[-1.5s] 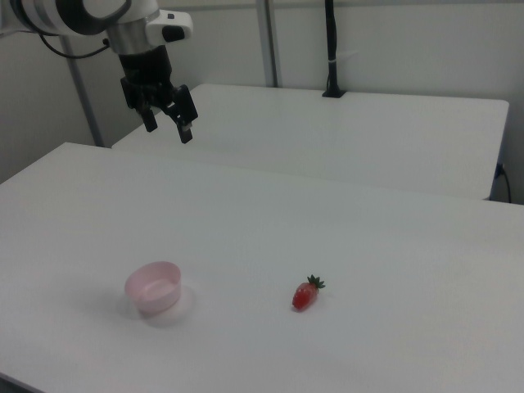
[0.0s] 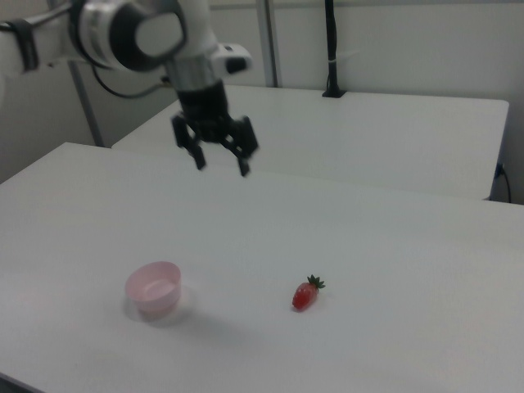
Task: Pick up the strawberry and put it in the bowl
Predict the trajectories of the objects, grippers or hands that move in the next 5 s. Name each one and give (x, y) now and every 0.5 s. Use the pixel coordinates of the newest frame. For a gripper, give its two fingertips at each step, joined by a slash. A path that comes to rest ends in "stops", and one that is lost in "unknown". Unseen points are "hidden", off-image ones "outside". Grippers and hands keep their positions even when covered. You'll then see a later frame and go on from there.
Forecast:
red strawberry: (307, 294) (307, 294) (307, 294) (307, 294) (297, 283) (286, 270) (272, 258) (215, 259) (157, 260) (150, 276) (146, 287)
black two-finger gripper: (201, 169)/(246, 175) (247, 229)/(288, 240) (275, 271)/(313, 283) (287, 296)/(319, 307) (282, 288)/(309, 298) (275, 273)/(295, 282) (265, 260)/(280, 266) (205, 262)/(223, 266) (146, 264)/(166, 265) (139, 267)/(173, 269) (138, 251)/(179, 253)

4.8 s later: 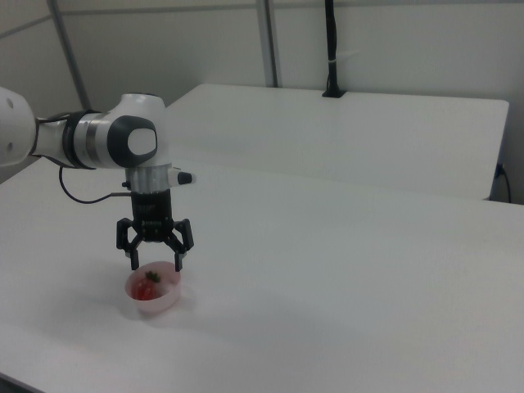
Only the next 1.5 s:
black two-finger gripper: (135, 269)/(178, 271) (143, 210)/(180, 214) (136, 142)/(166, 152) (149, 135)/(184, 144)

